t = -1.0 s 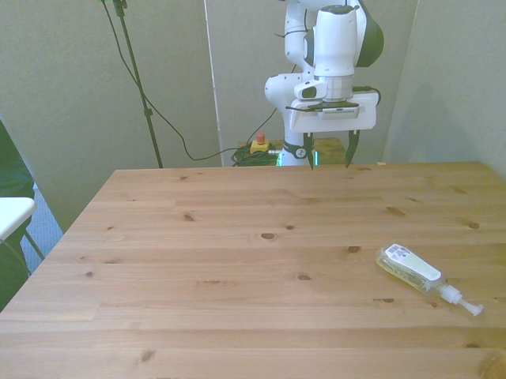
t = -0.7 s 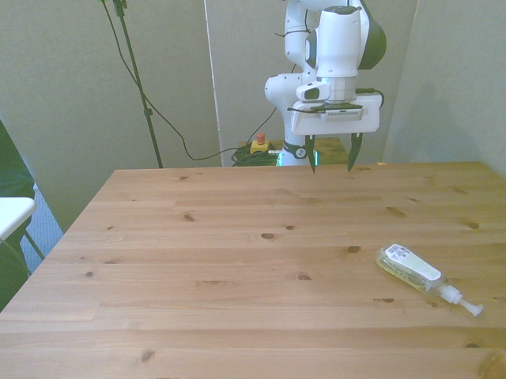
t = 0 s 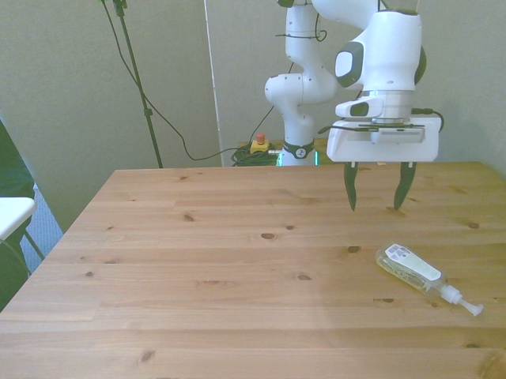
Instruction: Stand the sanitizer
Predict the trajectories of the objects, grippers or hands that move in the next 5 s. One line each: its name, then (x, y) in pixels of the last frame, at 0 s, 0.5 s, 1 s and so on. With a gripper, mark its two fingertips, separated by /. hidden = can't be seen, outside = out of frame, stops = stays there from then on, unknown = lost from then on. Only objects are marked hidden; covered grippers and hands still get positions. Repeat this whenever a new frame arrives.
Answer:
clear sanitizer pump bottle: (419, 273) (419, 273) (419, 273) (419, 273) (418, 274) (418, 273) (420, 267) (419, 240) (396, 224) (374, 224) (338, 238)
robot gripper: (353, 211)/(396, 209) (388, 247)/(436, 246) (416, 277)/(466, 274) (424, 300)/(471, 295) (422, 307)/(463, 302) (423, 301)/(452, 297) (428, 290)/(450, 286) (428, 253)/(445, 253) (399, 230)/(417, 232) (369, 216)/(389, 220) (329, 222)/(348, 228)

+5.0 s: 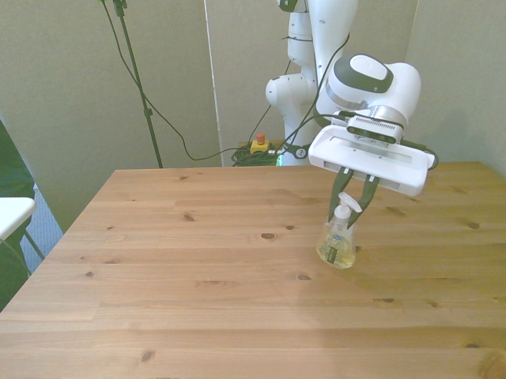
clear sanitizer pump bottle: (338, 238) (321, 238) (311, 258) (311, 267) (309, 269) stops
robot gripper: (329, 222)/(348, 228) (309, 219)/(327, 226) (299, 242)/(317, 250) (298, 251)/(315, 260) (302, 251)/(327, 262) (307, 248)/(342, 261) (312, 246)/(357, 261) (334, 241)/(379, 250) (360, 235)/(404, 237) (359, 209)/(400, 205) (339, 169)/(378, 161)

